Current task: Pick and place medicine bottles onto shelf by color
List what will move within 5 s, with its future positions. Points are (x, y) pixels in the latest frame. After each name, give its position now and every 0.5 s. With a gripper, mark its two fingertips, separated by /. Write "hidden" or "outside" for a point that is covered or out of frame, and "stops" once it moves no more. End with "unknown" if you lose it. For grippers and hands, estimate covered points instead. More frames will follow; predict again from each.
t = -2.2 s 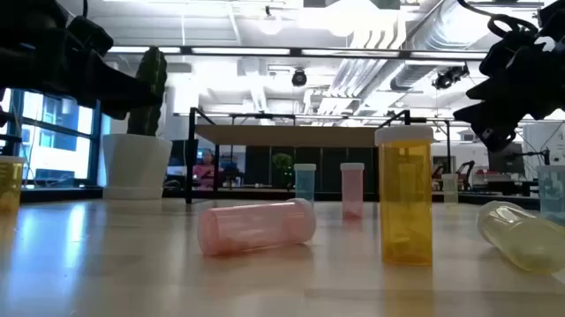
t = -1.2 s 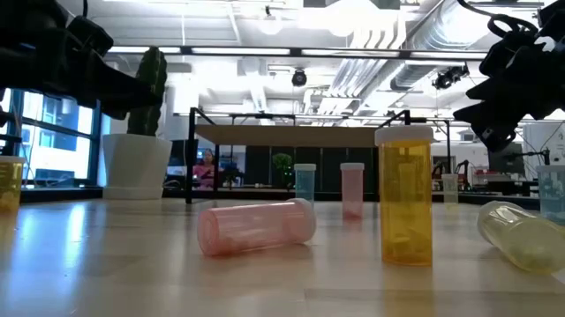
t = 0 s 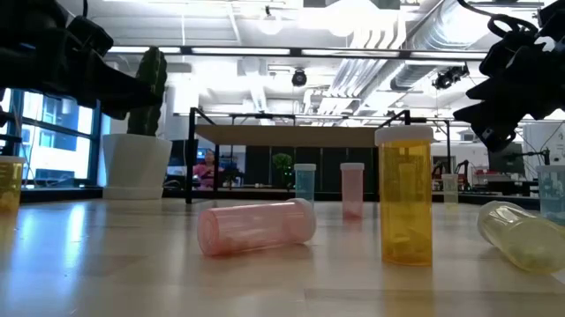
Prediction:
robot's left gripper: (163, 102)/(154, 93) (163, 102)/(154, 93) (163, 102)/(154, 93) (163, 102)/(154, 93) (163, 102)/(154, 93) (164, 99)/(155, 90) (165, 88)/(156, 76) (171, 49)/(161, 31) (147, 53)/(139, 30) (72, 96)/(69, 75) (42, 126)/(48, 112)

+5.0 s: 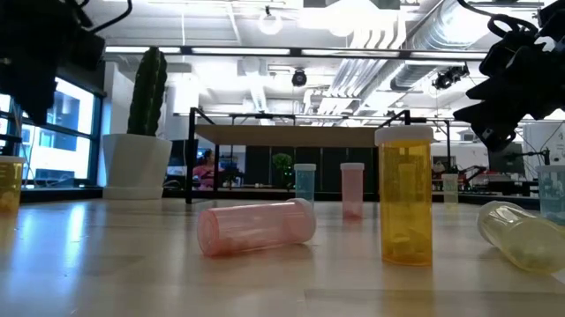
amber pill bottle: (8, 184) (8, 184) (8, 184) (8, 184) (8, 184) (8, 184) (8, 184) (34, 171) (156, 102) (223, 48) (236, 59)
robot's left gripper: (42, 126)/(48, 112) (31, 141)/(16, 133) (21, 154)/outside (27, 160)/(9, 164) (25, 167)/(8, 172) (18, 169)/outside (14, 170)/(4, 173) (24, 167)/(14, 169) (167, 90)/(166, 90) (212, 30)/(216, 30) (230, 46)/(234, 46)

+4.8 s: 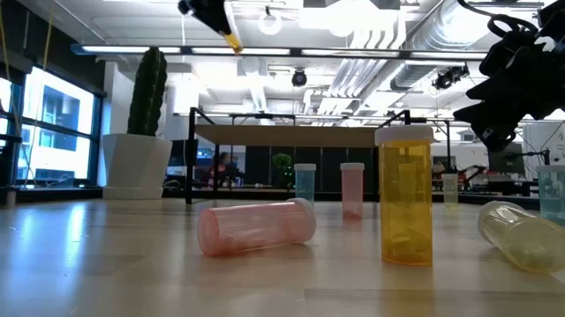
amber pill bottle: (232, 41) (242, 86) (232, 119) (229, 124) stops
robot's left gripper: (223, 33)/(227, 33) (234, 79)/(238, 78) (225, 112)/(229, 112) (223, 114)/(227, 114) (223, 115)/(228, 115) (224, 111)/(229, 111) (224, 85)/(229, 84) (227, 87)/(232, 83) (230, 93)/(232, 89) (230, 111)/(231, 105) (238, 102)/(238, 98)
robot's right gripper: (466, 100)/(455, 118) (467, 100)/(455, 118) (467, 100)/(455, 118) (467, 100)/(455, 118) (467, 100)/(455, 118) (467, 100)/(455, 118) (467, 100)/(455, 118) (467, 101)/(455, 117) (467, 101)/(454, 117) (441, 81)/(435, 98) (433, 36)/(428, 54)

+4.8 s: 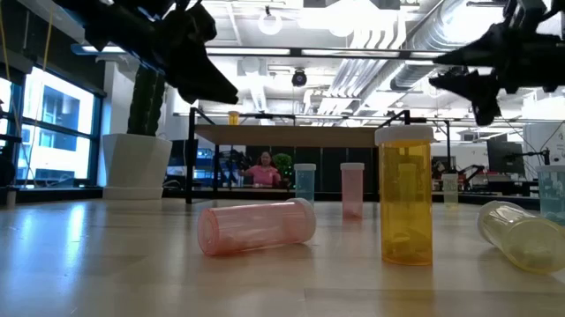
pink pill bottle: (352, 191) (352, 191) (352, 191) (352, 191) (352, 191) (352, 191) (352, 191) (349, 145) (344, 69) (366, 57) (367, 92)
robot's left gripper: (238, 101)/(238, 95) (238, 105)/(238, 101) (235, 109)/(236, 105) stops
robot's right gripper: (432, 62)/(428, 79) (421, 11)/(416, 29) (391, 56)/(385, 69) (366, 113)/(361, 120) (356, 154)/(350, 159) (352, 175)/(346, 178) (350, 171)/(346, 174) (351, 146)/(347, 149) (344, 55)/(346, 58) (364, 48)/(369, 50) (362, 84)/(367, 85)

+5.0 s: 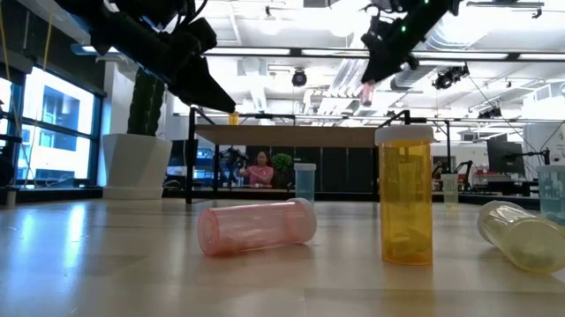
pink pill bottle: (367, 92) (361, 119) (364, 122) (366, 123) stops
robot's left gripper: (234, 110)/(235, 107) (234, 110)/(235, 107) (234, 110)/(235, 107) (234, 110)/(235, 107) (233, 112)/(234, 109) (232, 113)/(233, 110) (232, 113)/(233, 110) (231, 114)/(233, 110) (248, 88)/(250, 79) (276, 123)/(281, 118) (304, 160)/(313, 159)
robot's right gripper: (362, 84)/(367, 85) (355, 110)/(360, 112) (360, 115)/(365, 116) (360, 115)/(365, 117) (360, 115)/(366, 117) (360, 115)/(368, 117) (359, 111)/(368, 113) (359, 85)/(367, 88) (358, 67)/(366, 71) stops

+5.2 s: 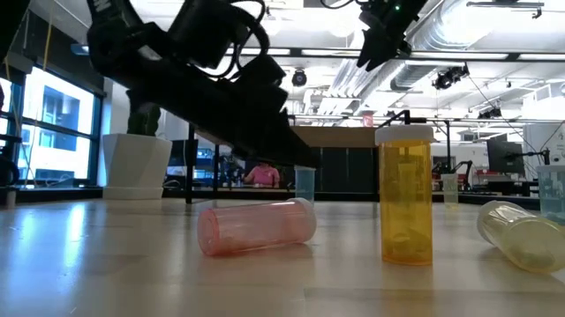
blue pill bottle: (305, 189) (303, 189) (303, 189) (306, 126) (278, 85) (268, 96) (266, 112) (265, 119) (267, 124) stops
robot's left gripper: (311, 165)/(320, 166) (305, 176)/(313, 178) (307, 175)/(313, 176) (309, 120)/(315, 118) (275, 63)/(281, 61) (264, 86)/(271, 84) (264, 104)/(271, 103) (262, 112)/(269, 111) (264, 116)/(271, 115) stops

